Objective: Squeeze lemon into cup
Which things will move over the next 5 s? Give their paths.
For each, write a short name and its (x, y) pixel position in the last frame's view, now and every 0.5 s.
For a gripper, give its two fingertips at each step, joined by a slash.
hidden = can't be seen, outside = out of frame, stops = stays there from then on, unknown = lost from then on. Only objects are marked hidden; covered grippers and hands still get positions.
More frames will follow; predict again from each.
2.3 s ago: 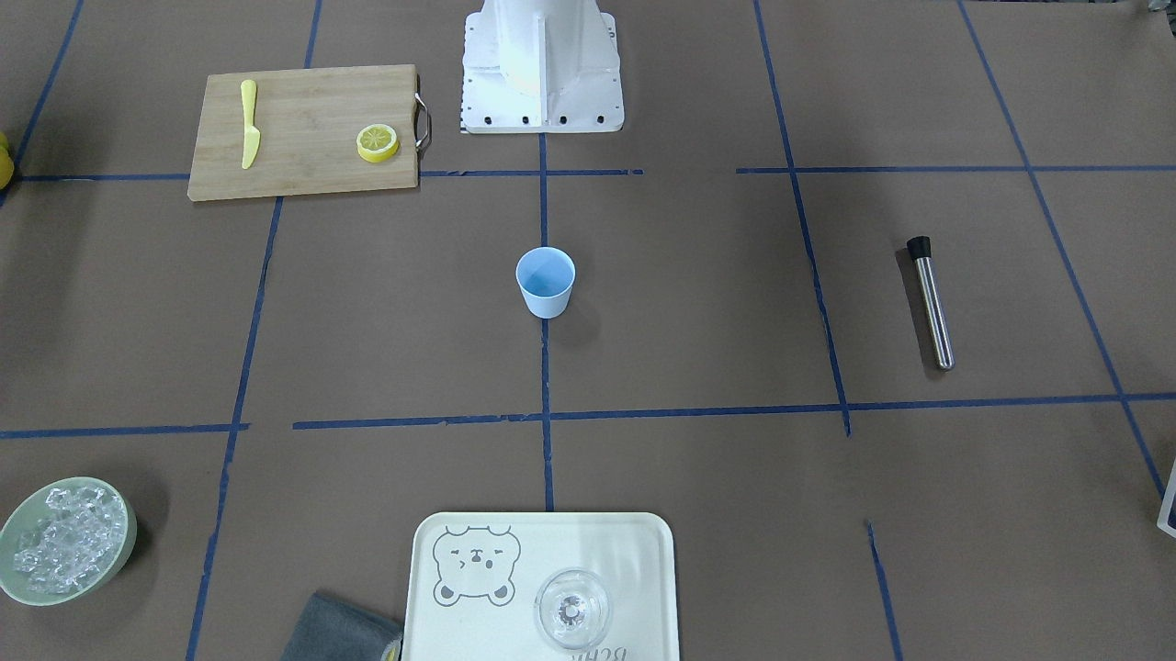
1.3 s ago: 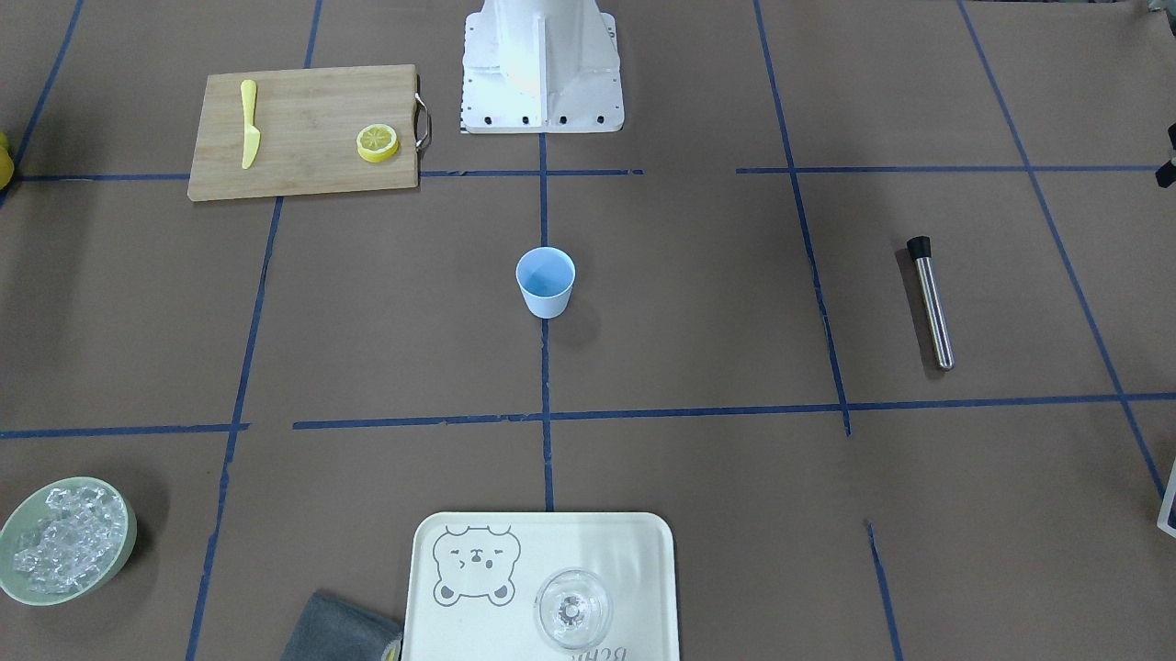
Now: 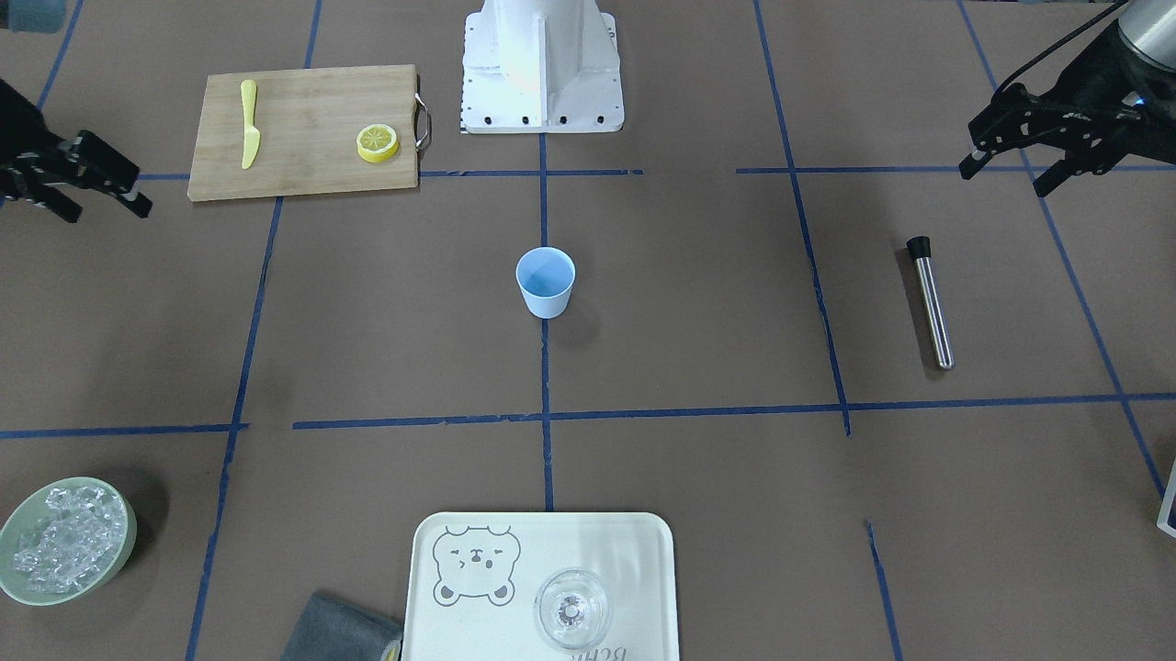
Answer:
robot's right gripper: (147, 212)/(80, 216) (322, 175)/(263, 176) (385, 150)/(326, 155) (407, 151)/(349, 154) (409, 148)/(353, 150) (408, 149)/(351, 150) (407, 149)/(350, 150) (405, 150)/(349, 151) (399, 153)/(358, 154) (397, 145)/(359, 146) (393, 132)/(355, 133)

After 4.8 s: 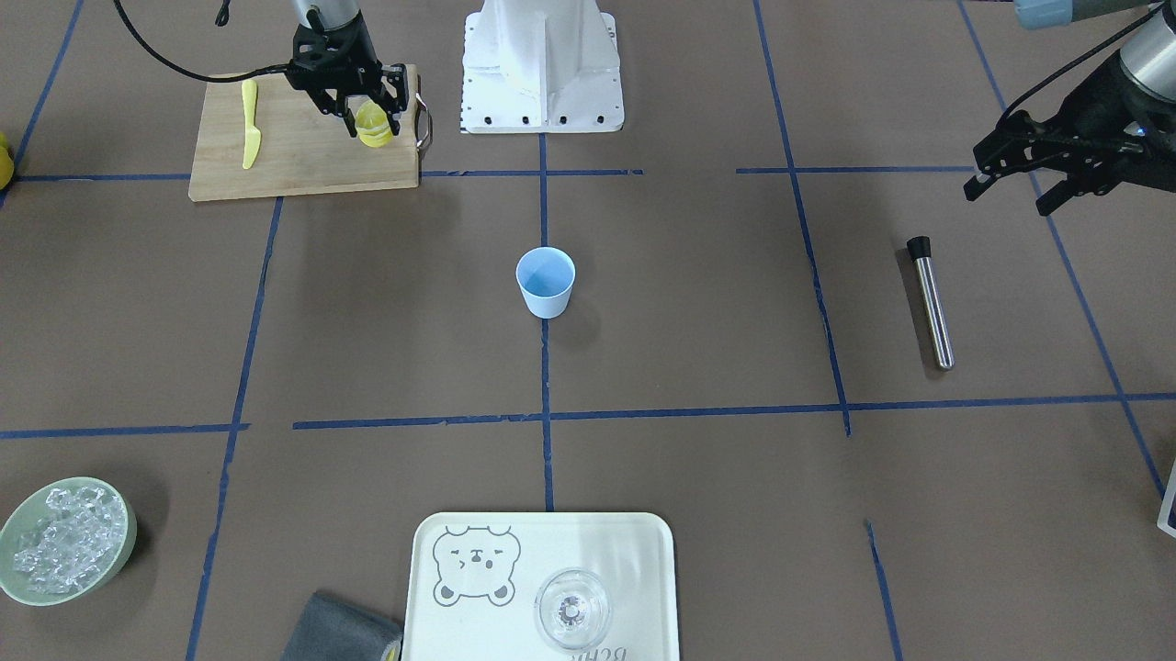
small stack of lemon slices: (371, 121) (407, 132) (443, 142) (482, 163) (538, 232) (540, 248) (542, 264) (544, 275) stops
single lemon slice: (375, 134) (381, 144) (387, 153) (391, 162) (391, 162) (391, 162) (391, 162) (391, 162) (391, 162) hidden hidden
robot's left gripper: (1036, 211)/(969, 196) (1037, 212)/(969, 197) (1037, 212)/(969, 197) (1037, 212)/(969, 198) (1036, 211)/(969, 197) (1036, 211)/(969, 197) (1036, 211)/(969, 197) (1036, 211)/(969, 197) (1036, 211)/(969, 197) (1023, 217)/(956, 202) (985, 238)/(921, 226)
robot's right gripper: (394, 134)/(357, 136) (393, 135)/(360, 136) (435, 144)/(405, 147) (509, 173)/(476, 172) (555, 246)/(527, 242) (559, 272)/(531, 266) (556, 278)/(532, 273) (565, 278)/(523, 270) (572, 275)/(516, 264) (557, 262)/(488, 250) (426, 226)/(351, 222)

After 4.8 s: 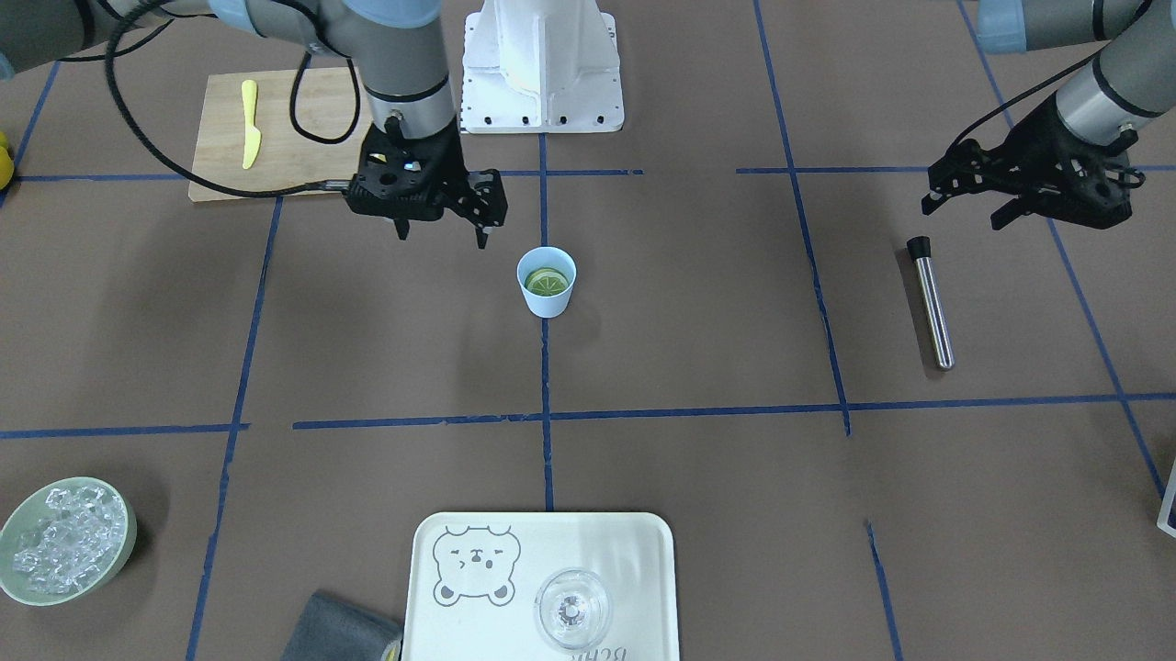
steel muddler with black tip: (930, 303) (930, 303) (930, 303) (930, 303) (930, 303) (930, 303) (932, 303) (935, 309) (931, 319) (825, 293) (718, 268)
robot's left gripper: (989, 225)/(925, 210) (988, 270)/(923, 261) (989, 319)/(923, 314) (995, 342)/(932, 338) (983, 343)/(922, 338) (970, 343)/(916, 338) (948, 343)/(928, 341) (948, 341)/(928, 338) (940, 330)/(913, 326) (754, 303)/(728, 294) (692, 282)/(664, 271)
robot's right gripper: (481, 245)/(409, 237) (339, 207)/(258, 208) (168, 203)/(78, 211) (68, 201)/outside (60, 201)/outside (59, 202)/outside (59, 202)/outside (46, 202)/outside (30, 206)/outside outside outside

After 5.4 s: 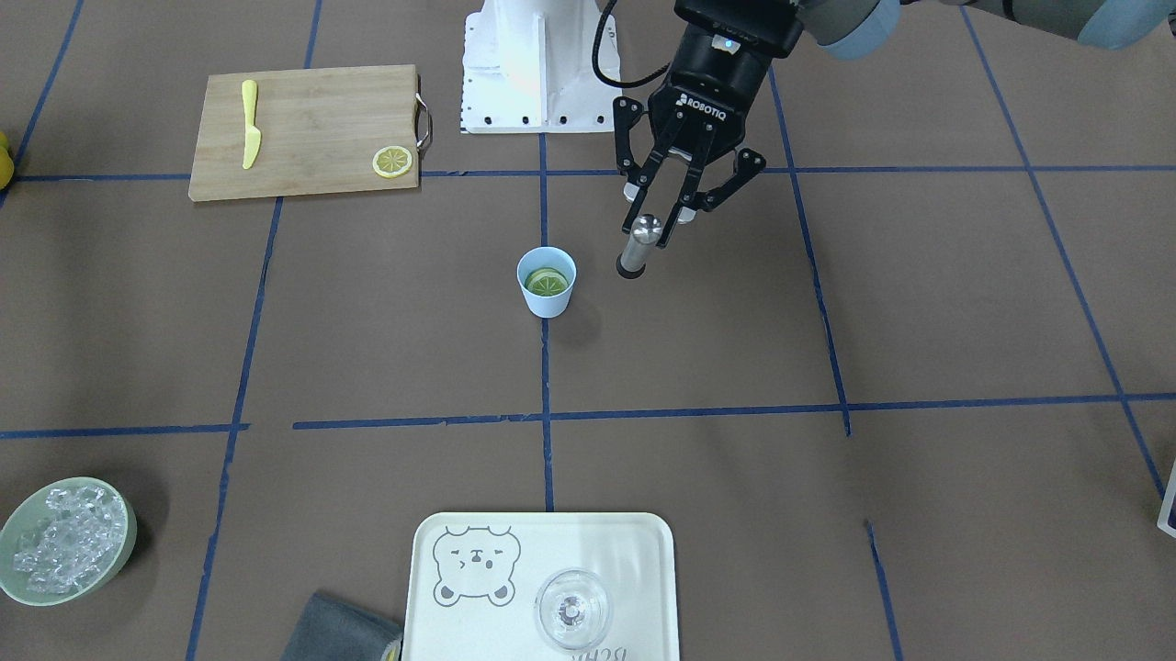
steel muddler with black tip: (638, 248) (613, 247) (588, 247) (567, 247) (562, 254) (558, 261) (553, 267) (547, 245) (541, 223) (576, 225) (634, 219)
robot's left gripper: (654, 248)/(625, 236) (602, 195)/(575, 179) (592, 226)/(567, 213) (580, 241)/(556, 230) (564, 246)/(541, 235) (564, 267)/(542, 257) (561, 272)/(540, 262) (553, 254)/(532, 244) (548, 216)/(525, 204) (570, 208)/(546, 193) (633, 226)/(612, 208)

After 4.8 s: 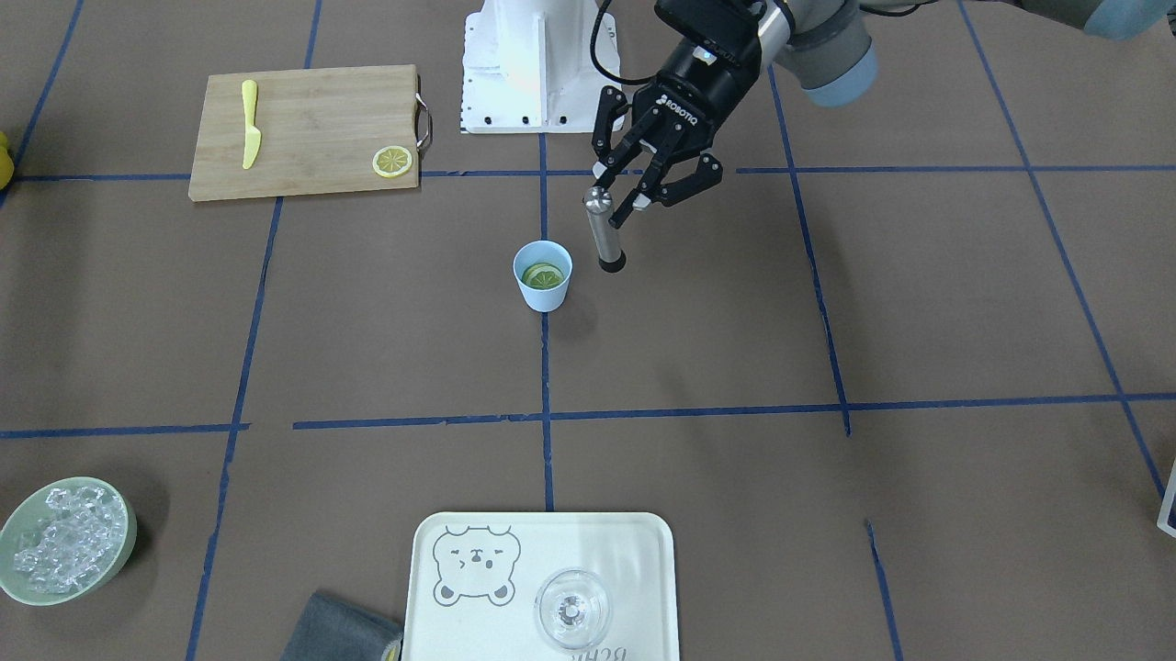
steel muddler with black tip: (605, 229) (684, 200) (770, 216) (831, 228) (856, 234) (872, 254) (887, 274) (886, 280) (885, 287) stops
robot's left gripper: (609, 227)/(587, 210) (689, 214)/(668, 197) (780, 222)/(758, 213) (852, 255)/(829, 256) (877, 284)/(856, 286) (896, 300)/(875, 302) (905, 315)/(884, 317) (903, 325)/(883, 327) (916, 326)/(870, 331) (946, 328)/(875, 336) (1023, 302)/(938, 310)

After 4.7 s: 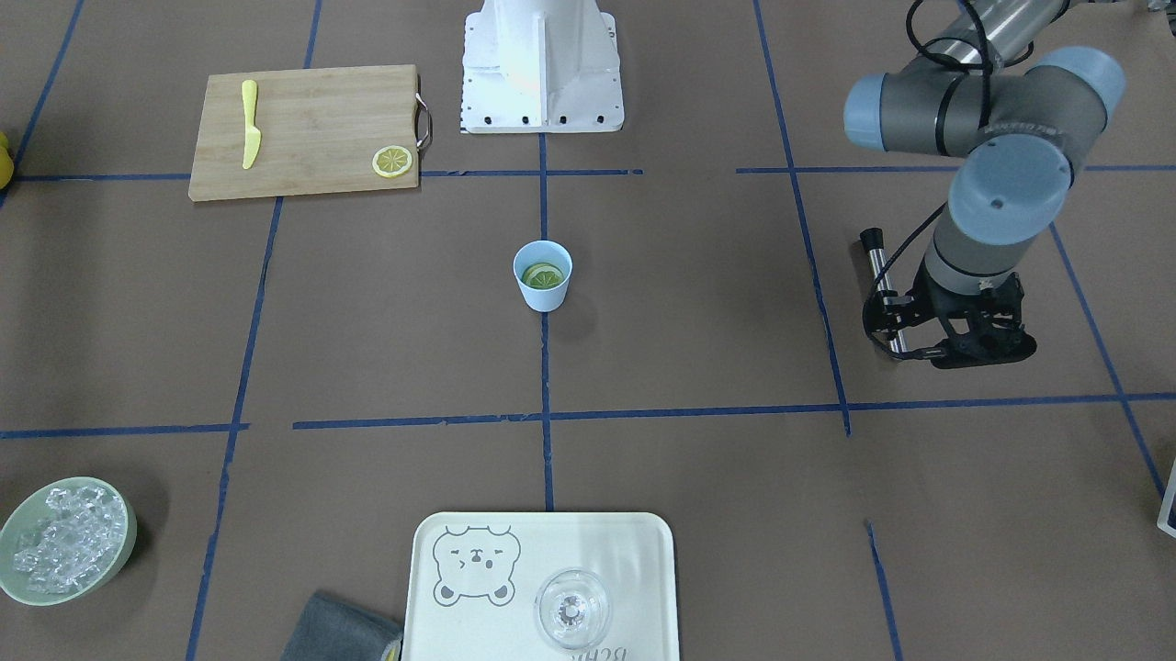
robot's left gripper: (966, 325)/(890, 333) (1078, 287)/(986, 295) outside/(1143, 261) outside outside outside outside stops

